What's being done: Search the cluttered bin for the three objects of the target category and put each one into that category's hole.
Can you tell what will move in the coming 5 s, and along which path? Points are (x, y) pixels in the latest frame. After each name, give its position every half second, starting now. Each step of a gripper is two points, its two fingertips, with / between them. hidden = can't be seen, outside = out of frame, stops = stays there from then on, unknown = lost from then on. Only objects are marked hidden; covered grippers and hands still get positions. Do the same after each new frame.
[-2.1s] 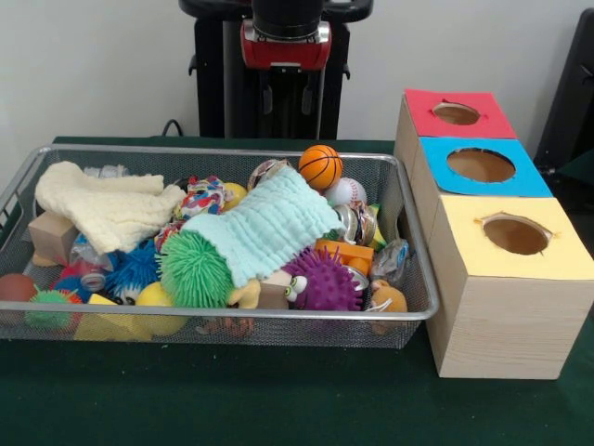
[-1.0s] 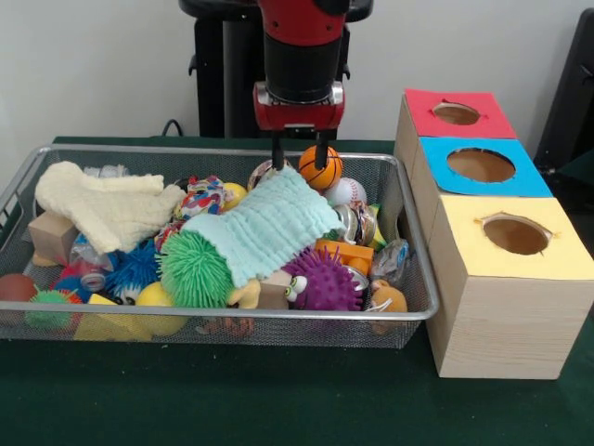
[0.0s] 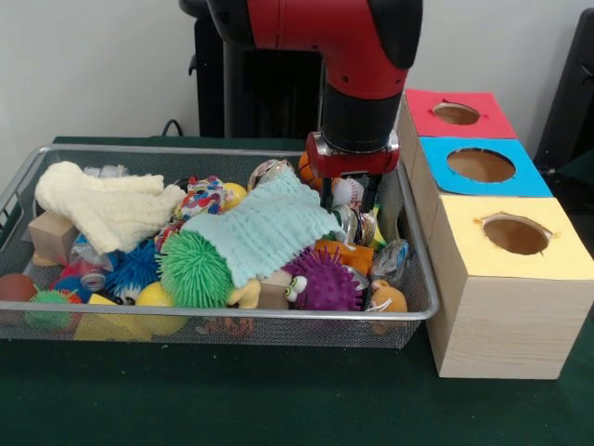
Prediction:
small brown plush animal: (385, 307) (385, 307) (381, 307) (373, 307) stops
crushed clear plastic bottle: (390, 262) (390, 262) (388, 266) (386, 274) (383, 277) stops
gripper: (358, 211)/(329, 215) (371, 227)/(343, 231) (381, 254)/(352, 258) (384, 273)/(354, 277) (384, 270)/(353, 274) (387, 260)/(354, 264) (395, 268)/(360, 271) (397, 274)/(362, 277) (389, 292)/(354, 294) (389, 310)/(353, 313) (390, 309)/(354, 312)

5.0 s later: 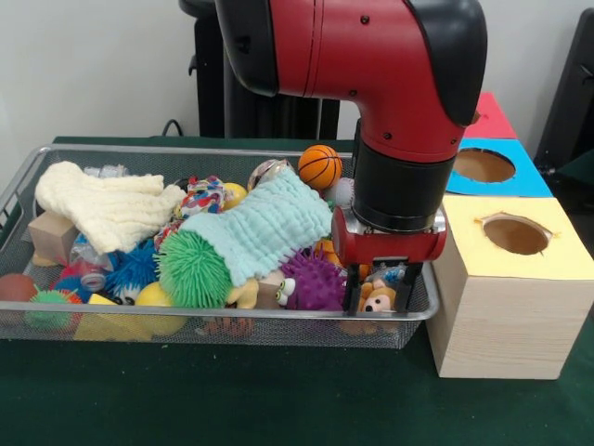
small brown plush animal: (371, 308) (371, 308) (372, 307) (372, 303) (371, 307) (369, 311) (370, 302) (372, 257) (370, 195) (374, 137) (403, 90)
crushed clear plastic bottle: (383, 280) (383, 280) (382, 276) (375, 270) (375, 274) stops
gripper: (390, 309)/(354, 312) (391, 308)/(355, 311) (389, 300)/(354, 303) (384, 284)/(352, 287) (390, 296)/(357, 299) (373, 302)/(371, 302) (374, 301)/(374, 301) (382, 245)/(382, 245) (379, 180)/(379, 180) (385, 116)/(385, 116) (417, 72)/(417, 72)

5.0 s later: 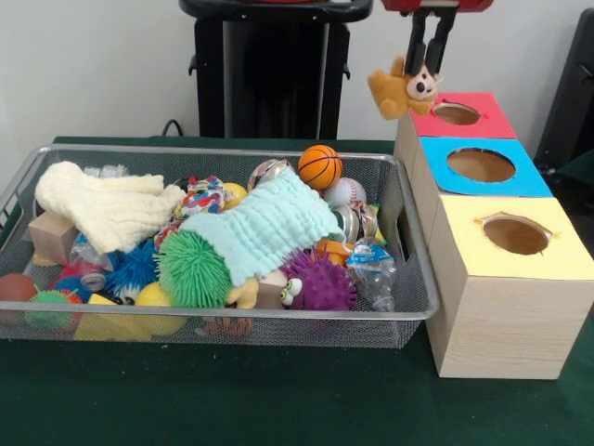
small brown plush animal: (403, 90) (415, 65) (416, 70) (424, 75) (446, 68) (484, 64) (528, 44) (550, 30) (534, 43) (498, 67) (475, 78)
gripper: (417, 72)/(417, 72) (427, 51)/(427, 51) (424, 57)/(424, 57) (434, 63)/(434, 63) (452, 50)/(452, 50) (489, 50)/(489, 50) (532, 26)/(532, 26) (554, 12)/(554, 12) (532, 29)/(532, 29) (491, 57)/(491, 57) (472, 65)/(472, 65)

